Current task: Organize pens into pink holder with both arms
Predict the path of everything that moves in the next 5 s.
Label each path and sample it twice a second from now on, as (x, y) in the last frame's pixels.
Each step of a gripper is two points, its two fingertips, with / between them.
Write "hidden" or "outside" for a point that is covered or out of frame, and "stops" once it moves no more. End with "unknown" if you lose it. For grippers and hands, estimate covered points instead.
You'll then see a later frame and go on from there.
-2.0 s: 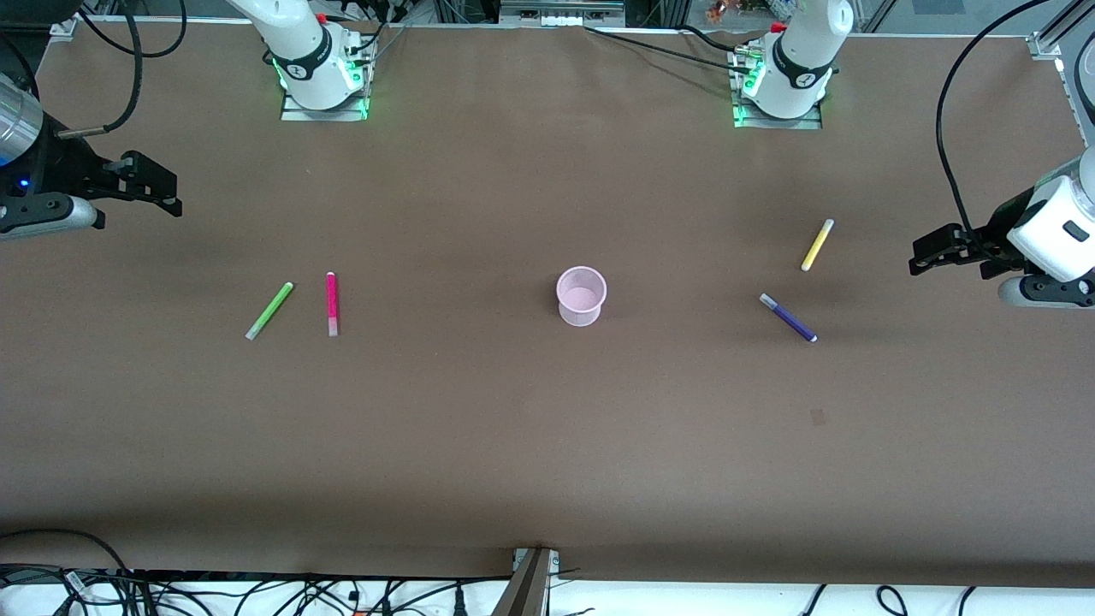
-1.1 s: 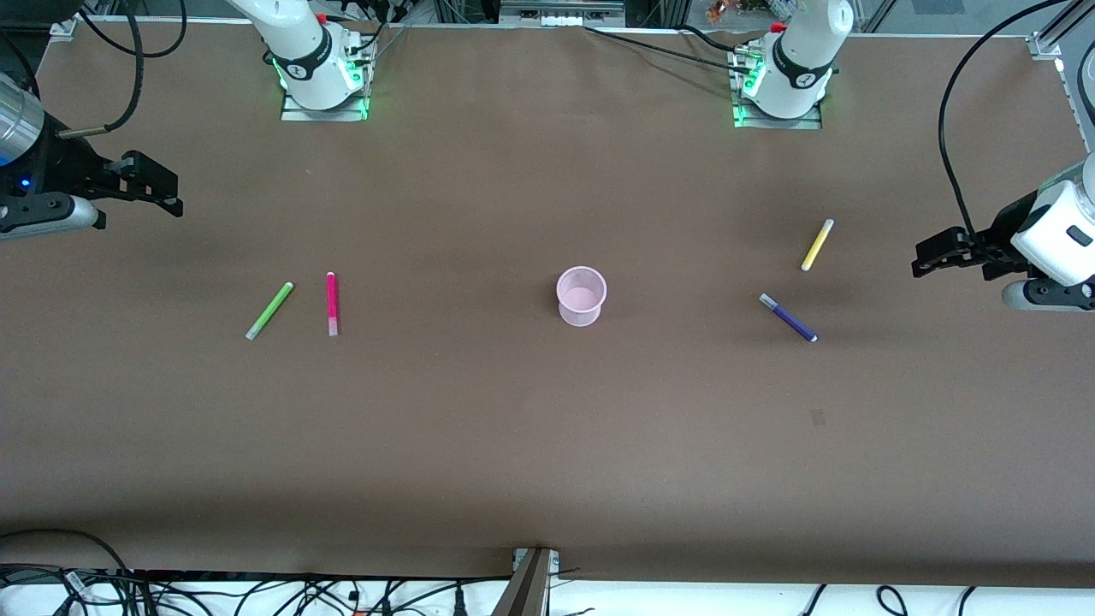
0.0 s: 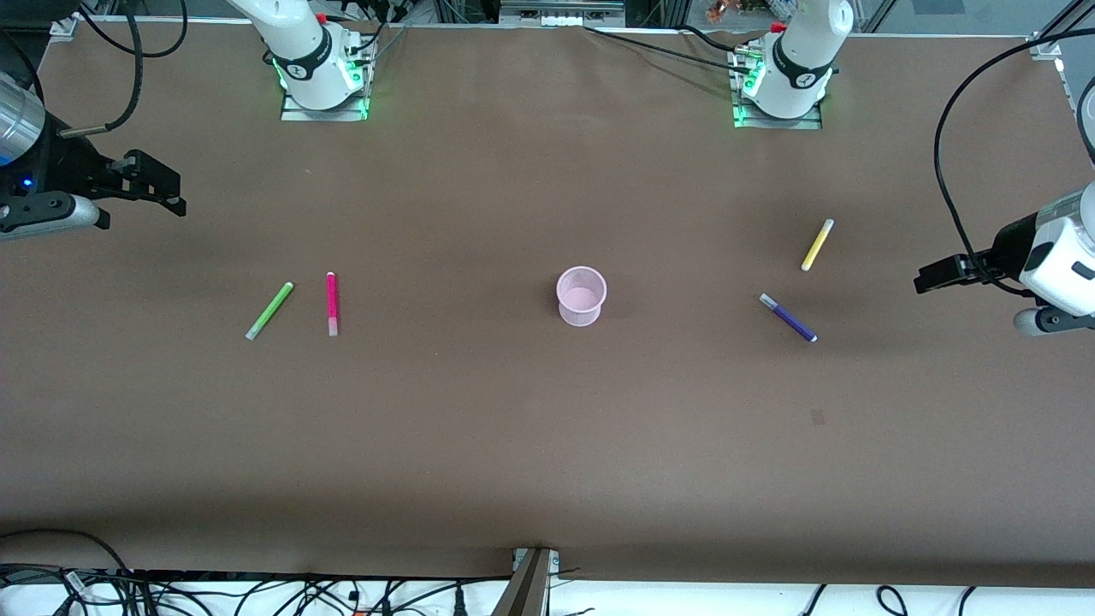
purple pen: (787, 317) (787, 317) (787, 317) (787, 317) (787, 317) (787, 317) (787, 317) (789, 324) (775, 332) (713, 322) (651, 312)
robot's left gripper: (919, 286)/(978, 277) (888, 304)/(934, 274) (839, 333)/(870, 296) (793, 336)/(816, 301) (784, 338)/(803, 308) (782, 335)/(798, 312) (783, 332)/(796, 313) (789, 330)/(794, 324) (781, 344)/(785, 337) (687, 328)/(692, 319) (633, 316)/(639, 309)
robot's right gripper: (112, 222)/(181, 211) (112, 222)/(181, 211) (112, 222)/(181, 211) (113, 222)/(182, 211) (113, 222)/(182, 211) (110, 222)/(179, 210) (132, 244)/(198, 233) (136, 254)/(201, 242) (152, 263)/(214, 249) (198, 282)/(254, 271) (276, 301)/(323, 292)

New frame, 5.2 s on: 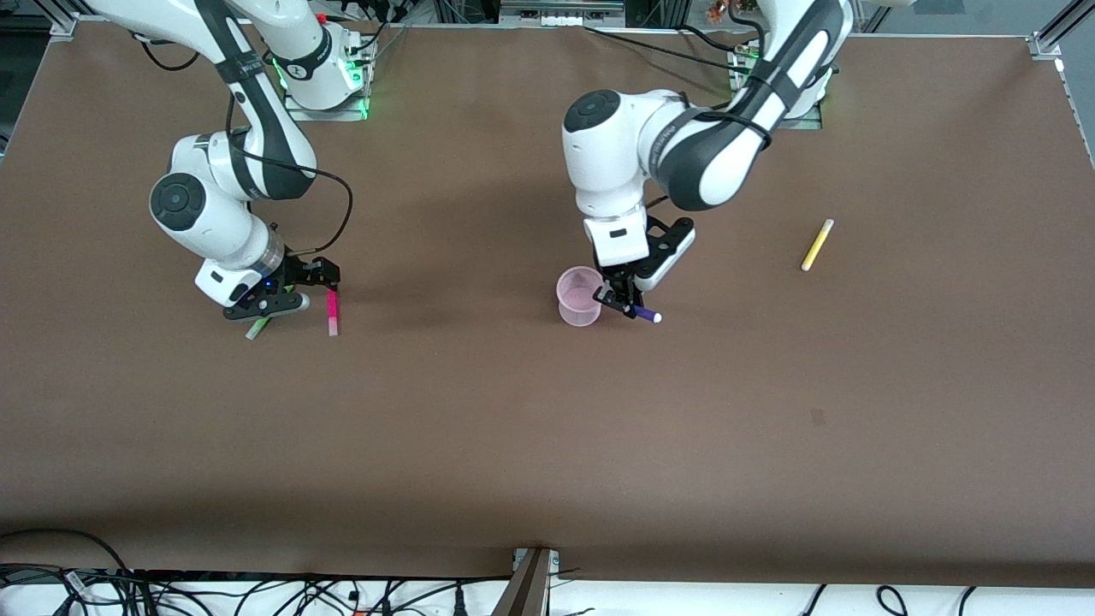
purple pen: (628, 308) (608, 288) (593, 295) (591, 295) (589, 293) (582, 299) stops
pink pen: (332, 303) (332, 303) (332, 303) (331, 304) (329, 306) (325, 304) (319, 300) (336, 289) (409, 275) (519, 278) (580, 271)
robot's left gripper: (628, 314)/(634, 308) (616, 296)/(622, 290) (601, 306)/(608, 300) (599, 306)/(606, 299) (600, 304)/(607, 298) (590, 308)/(610, 289) (601, 328)/(636, 292) (677, 339)/(717, 297) (788, 349)/(841, 317) (850, 336)/(909, 324) (865, 319)/(925, 317)
robot's right gripper: (286, 296)/(331, 288) (298, 286)/(340, 280) (310, 287)/(344, 284) (317, 285)/(341, 282) (326, 284)/(334, 283) (322, 282)/(329, 281) (305, 275)/(313, 275) (324, 258)/(332, 260) (416, 239)/(422, 243) (535, 256)/(538, 263) (598, 250)/(599, 258)

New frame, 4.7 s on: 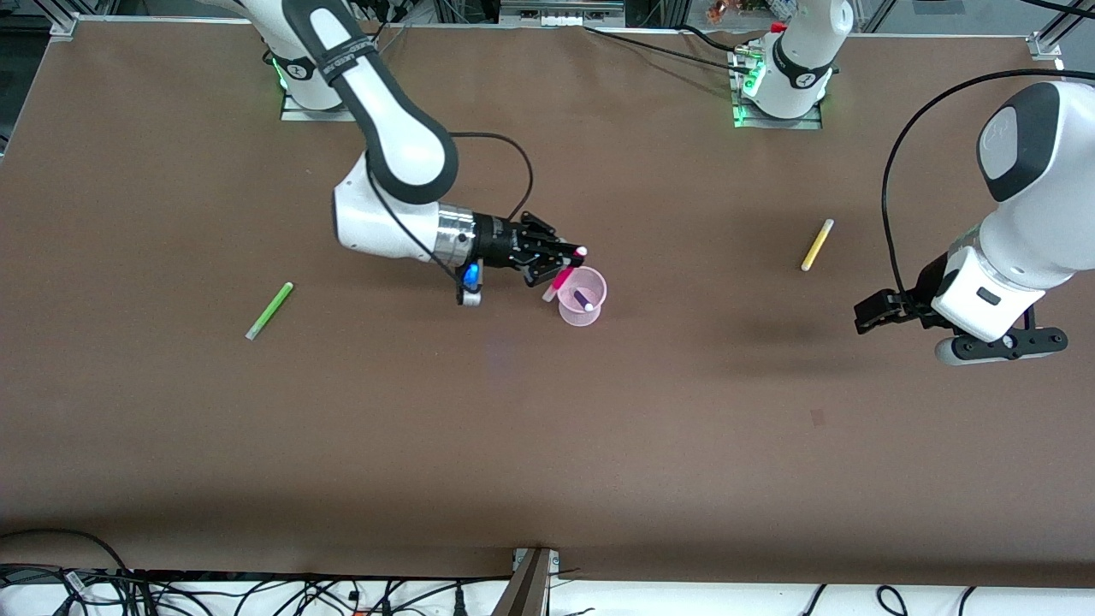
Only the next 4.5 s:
pink pen: (565, 274) (582, 274) (584, 281) (586, 285) stops
robot's left gripper: (859, 328)/(919, 322) (867, 312)/(927, 311) (862, 300)/(922, 301) (867, 293)/(929, 294) (864, 293)/(926, 293) (865, 291)/(930, 294) (882, 285)/(948, 297) (894, 282)/(961, 297) stops
robot's right gripper: (577, 253)/(579, 261) (597, 256)/(598, 264) (605, 258)/(605, 266) (606, 258)/(607, 266) (605, 256)/(607, 271) (600, 245)/(606, 284) (569, 245)/(594, 272) (463, 247)/(504, 261) (291, 238)/(346, 242) (193, 207)/(256, 200)

